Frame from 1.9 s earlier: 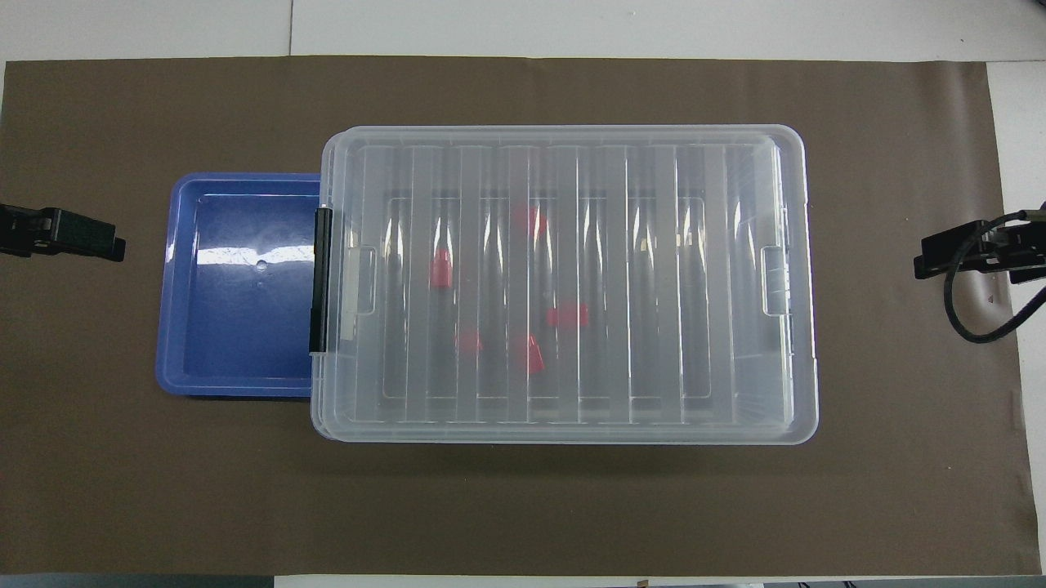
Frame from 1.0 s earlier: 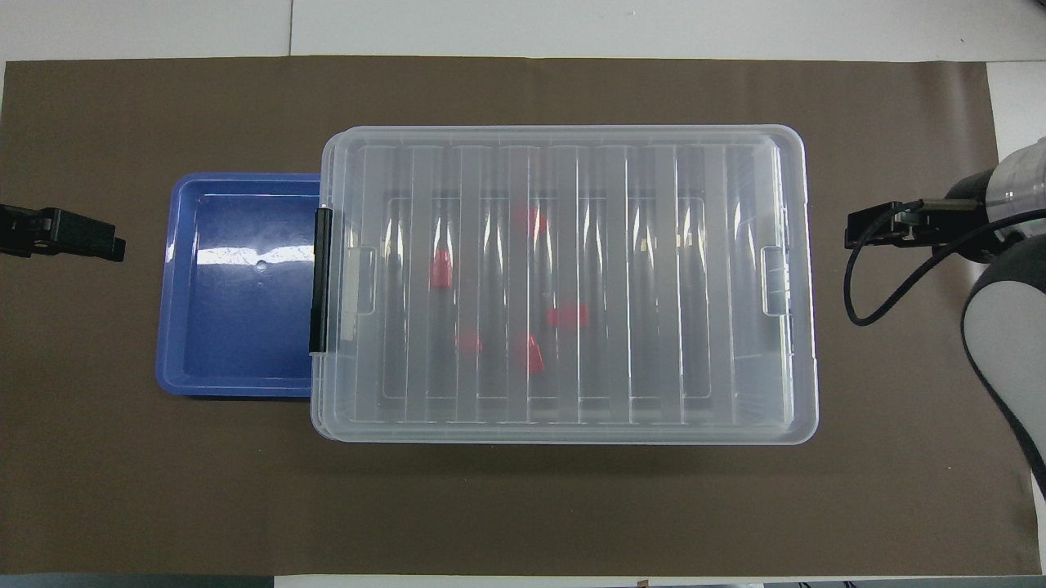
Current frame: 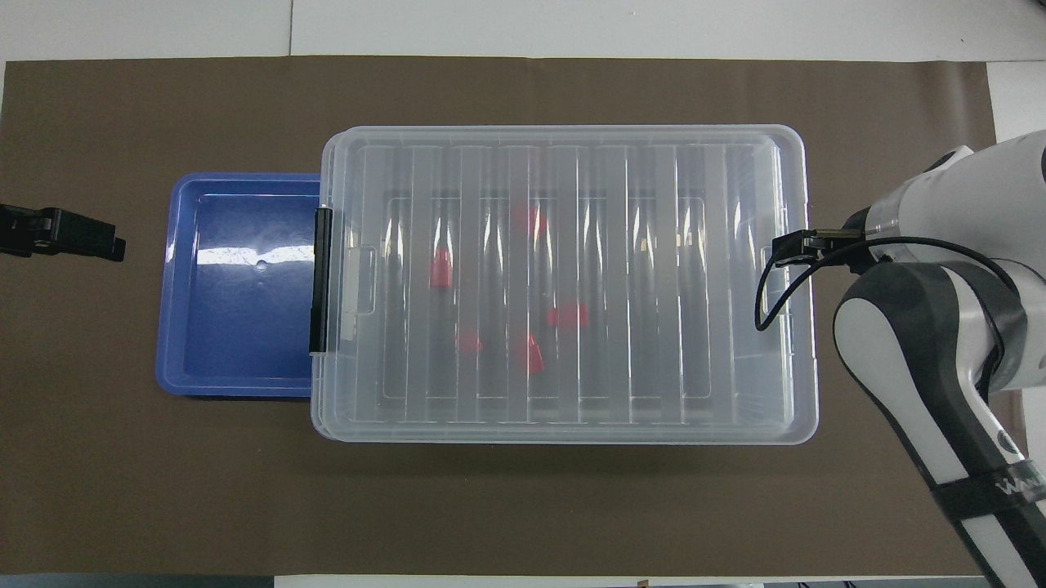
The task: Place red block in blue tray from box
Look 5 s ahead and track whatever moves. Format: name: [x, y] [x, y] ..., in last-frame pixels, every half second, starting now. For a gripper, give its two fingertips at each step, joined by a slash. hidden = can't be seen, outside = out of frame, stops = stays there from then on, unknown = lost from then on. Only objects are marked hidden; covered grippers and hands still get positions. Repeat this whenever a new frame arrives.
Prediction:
clear plastic box lid: [567, 284] [584, 284] [631, 284] [675, 286] [706, 286] [724, 286] [741, 286] stops
red block: [441, 269] [441, 269] [441, 269] [441, 269] [441, 269] [441, 269] [441, 269] hidden hidden hidden [317, 256]
robot's left gripper: [108, 246]/[20, 244] [108, 246]/[20, 244] [108, 248]/[21, 246] [149, 251]/[62, 246] [329, 249]/[248, 250] [428, 258]/[358, 264] [454, 262]/[394, 265] [469, 275]/[415, 274] [450, 271]/[429, 270] [413, 258]/[388, 258] [310, 272]/[283, 271]
robot's right gripper: [850, 262]/[782, 257] [877, 265]/[809, 264] [921, 257]/[853, 262] [965, 259]/[897, 267] [998, 262]/[929, 272] [1015, 263]/[947, 275] [1033, 262]/[964, 276] [1036, 261]/[967, 275] [1036, 241]/[958, 253] [1022, 258]/[934, 262] [1012, 262]/[924, 268]

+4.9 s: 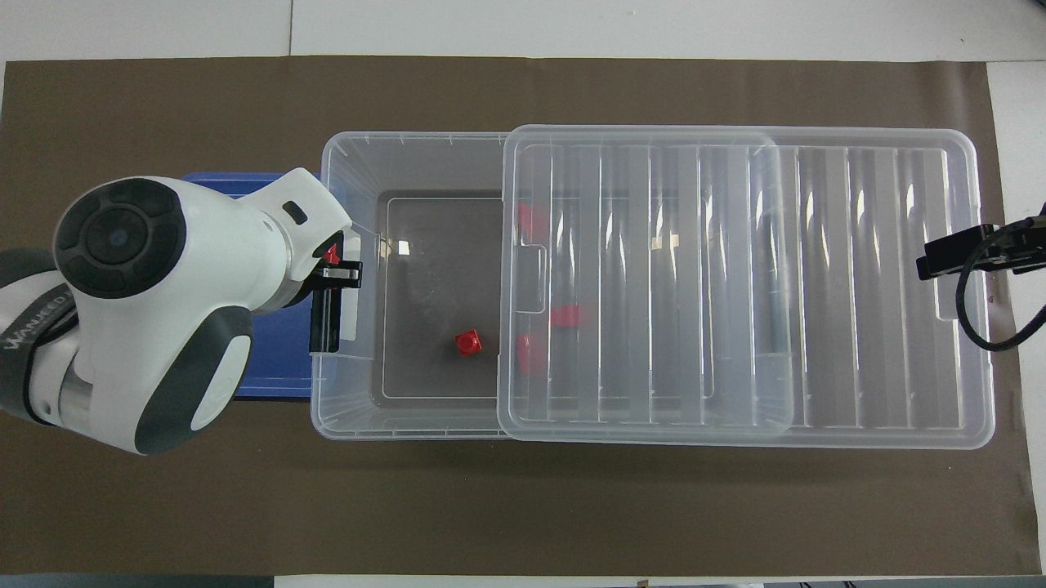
clear plastic box lid: [742, 286] [742, 286] [742, 286] [742, 286] [742, 286] [742, 286] [742, 286] [733, 285] [692, 282] [635, 282] [598, 283]
red block: [330, 256] [265, 256] [239, 256] stops
robot's left gripper: [334, 271]/[307, 270] [241, 266]/[215, 266] [248, 267]/[226, 266] [258, 264]/[227, 264] [248, 255]/[185, 254] [189, 231]/[111, 230] [124, 228]/[38, 228] [98, 240]/[9, 241] [101, 245]/[12, 246] stops
robot's right gripper: [1014, 262]/[927, 267] [1008, 262]/[920, 268] [1008, 262]/[920, 268] [1010, 260]/[922, 266] [1037, 258]/[953, 268] outside/[1032, 279] [1012, 280]/[1012, 280] [994, 283]/[993, 283] [929, 270]/[929, 270] [878, 271]/[877, 271] [833, 274]/[833, 274]

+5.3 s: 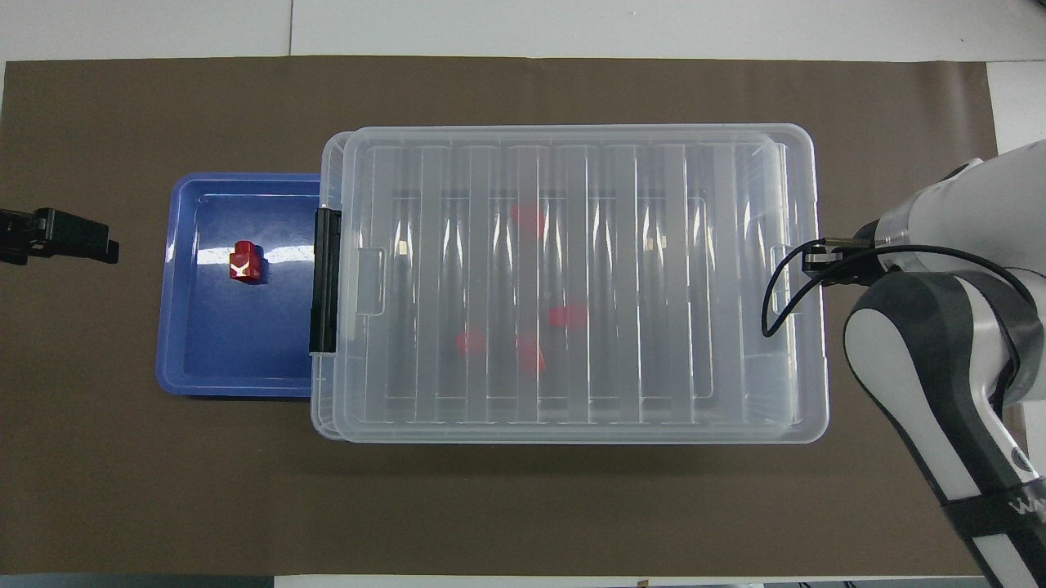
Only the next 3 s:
robot's right gripper: [821, 275]/[820, 275] [813, 278]/[812, 278] [820, 276]/[820, 276] [928, 276]/[927, 275] [1004, 291]/[935, 283] [1023, 290]/[932, 279] [1027, 279]/[936, 268]

